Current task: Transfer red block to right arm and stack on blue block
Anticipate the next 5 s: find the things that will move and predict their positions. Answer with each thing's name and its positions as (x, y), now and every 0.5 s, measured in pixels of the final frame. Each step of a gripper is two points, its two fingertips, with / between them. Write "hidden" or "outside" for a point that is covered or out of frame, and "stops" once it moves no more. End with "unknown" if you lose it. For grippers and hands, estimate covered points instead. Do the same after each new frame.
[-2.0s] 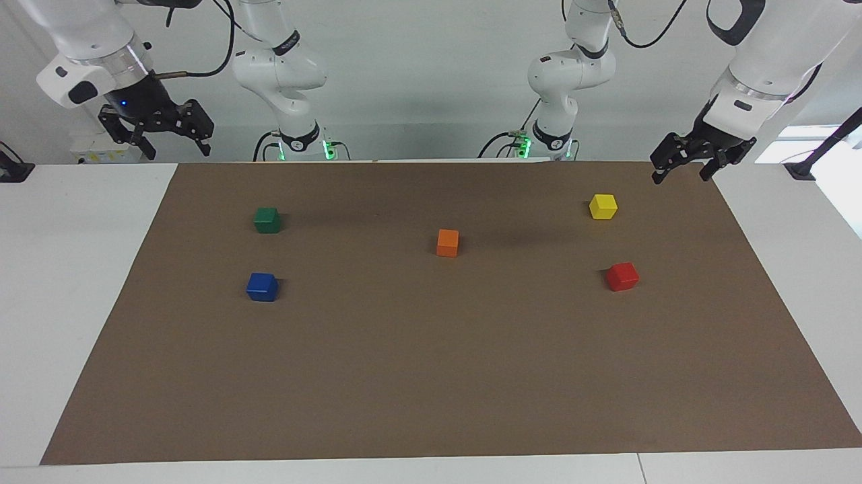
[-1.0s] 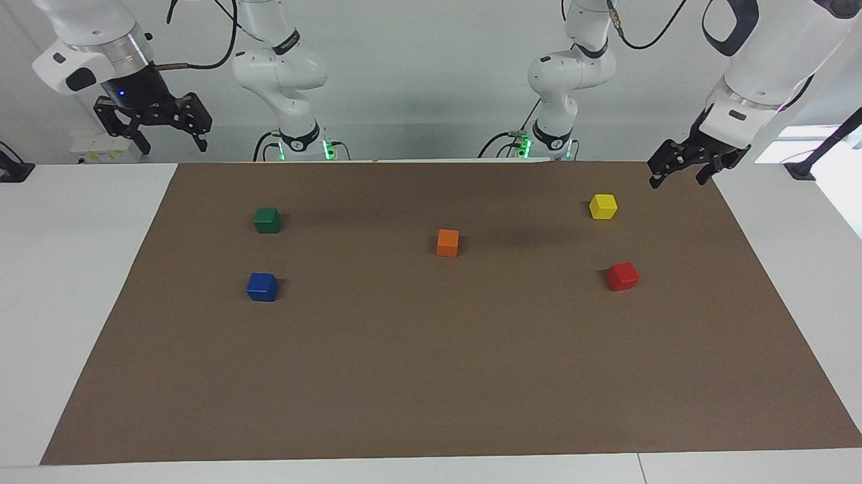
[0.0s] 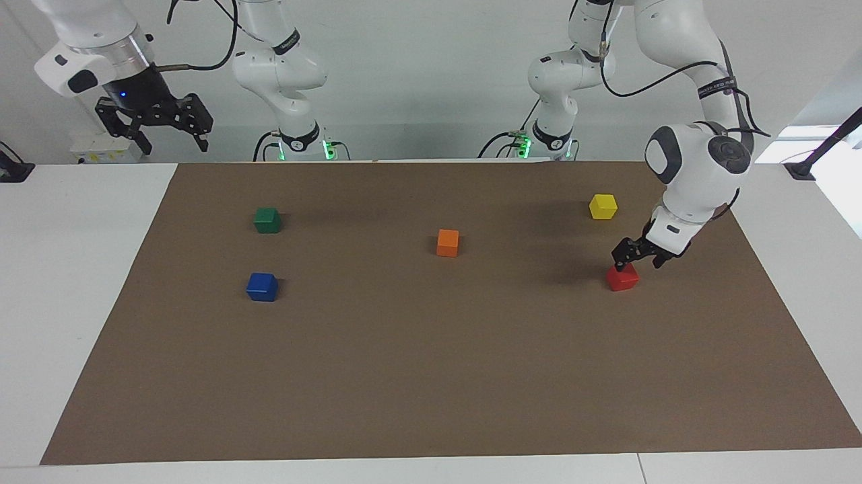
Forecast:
red block: (622, 277) (622, 277) (622, 277) (626, 276) (617, 238) (561, 170) (522, 146) (502, 155) (483, 156) (468, 155) (458, 154)
robot's left gripper: (619, 269)/(655, 265) (616, 277)/(649, 273) (611, 284)/(636, 281) (619, 274)/(637, 268) (610, 229)/(620, 217) (557, 172)/(561, 155) (524, 161)/(524, 140) (506, 171)/(502, 149) (482, 168)/(475, 151) (472, 169)/(464, 152) (455, 165)/(447, 149)
robot's right gripper: (150, 150)/(203, 147) (167, 150)/(216, 145) (192, 156)/(235, 148) (214, 176)/(250, 162) (249, 187)/(276, 166) (283, 202)/(300, 176) (313, 200)/(320, 170) (344, 208)/(343, 180) (373, 200)/(364, 170) (402, 185)/(388, 155) (410, 186)/(391, 156)

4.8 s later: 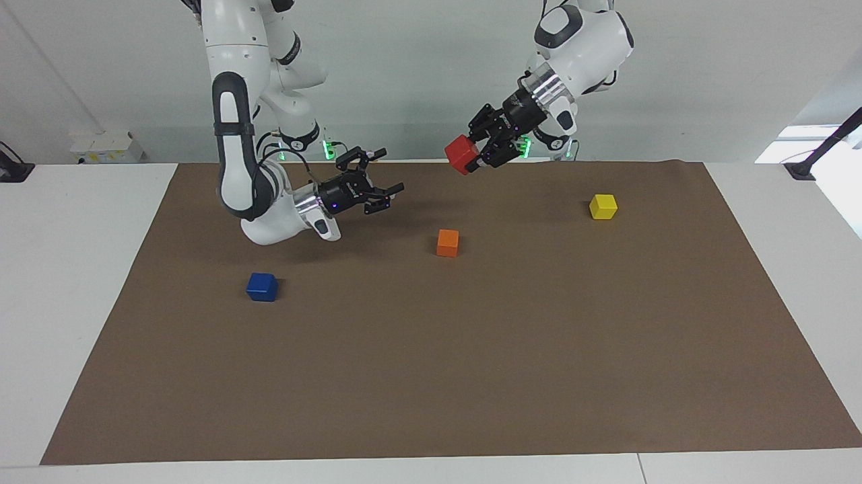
red block: (462, 155) (450, 154) (439, 154) (432, 159) (430, 162) (430, 164) (431, 164) (428, 170) (423, 175) (408, 178) (373, 182)
robot's left gripper: (462, 168)/(454, 151) (448, 166)/(440, 150) (445, 167)/(437, 152) (436, 173)/(429, 158) (433, 178)/(426, 162) (432, 178)/(426, 163) (440, 181)/(428, 154) (471, 193)/(459, 167) (549, 217)/(536, 194) (600, 220)/(596, 200) (618, 226)/(626, 204)
robot's right gripper: (405, 185)/(387, 153) (420, 181)/(397, 154) (430, 178)/(405, 152) (445, 180)/(421, 154) (444, 174)/(429, 157) (443, 174)/(428, 158) (443, 174)/(429, 158) (444, 176)/(430, 160) (433, 185)/(423, 168) (418, 188)/(412, 170) (379, 192)/(377, 173)

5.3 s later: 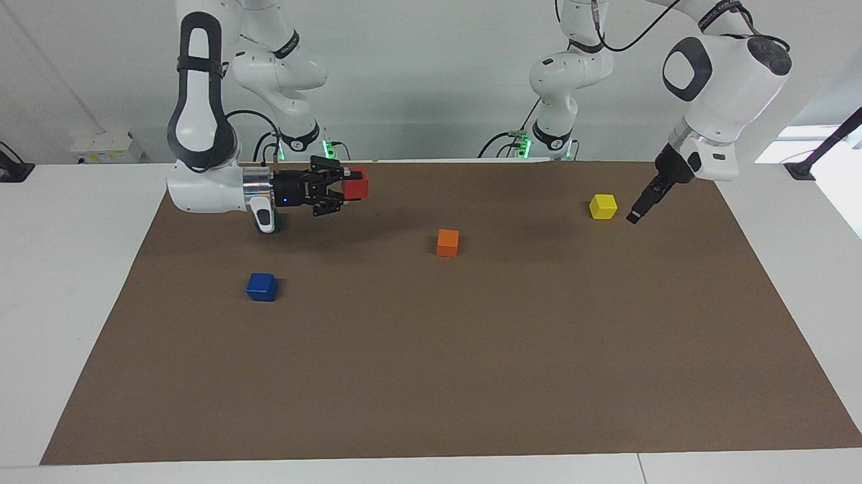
red block: (354, 184) (334, 195) (289, 216) (258, 231) (247, 249) (244, 264) (244, 270) (250, 278) stops
robot's left gripper: (632, 221)/(648, 201) (649, 216)/(680, 200) (650, 211)/(686, 198) (625, 202)/(664, 192) (633, 195)/(671, 185) stops
robot's right gripper: (362, 195)/(363, 176) (326, 210)/(334, 191) (290, 227)/(304, 210) (252, 243)/(272, 230) (241, 258)/(264, 251) (237, 271)/(260, 270) (236, 280)/(259, 278) (242, 286)/(264, 285) (241, 286)/(264, 286) (235, 281)/(272, 281) (221, 266)/(261, 266)

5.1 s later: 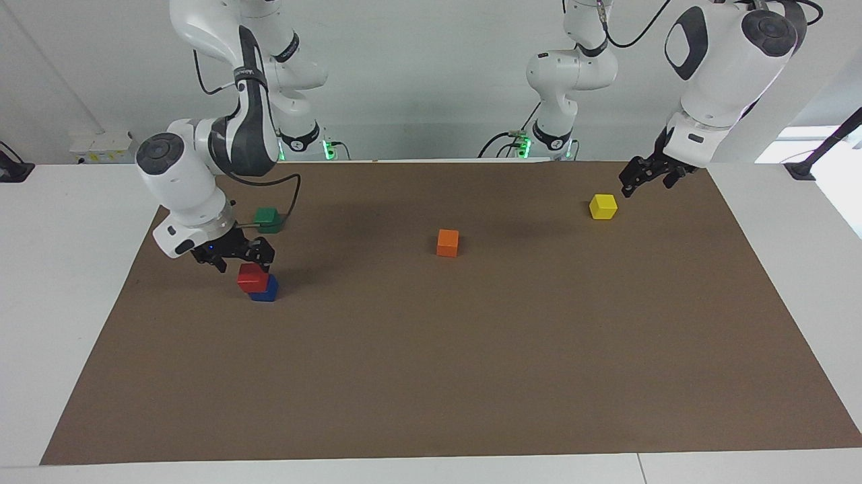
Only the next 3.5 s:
robot's right gripper: (215, 261)/(257, 262) (183, 210)/(232, 211) (161, 149)/(212, 151) (148, 148)/(199, 151) stops

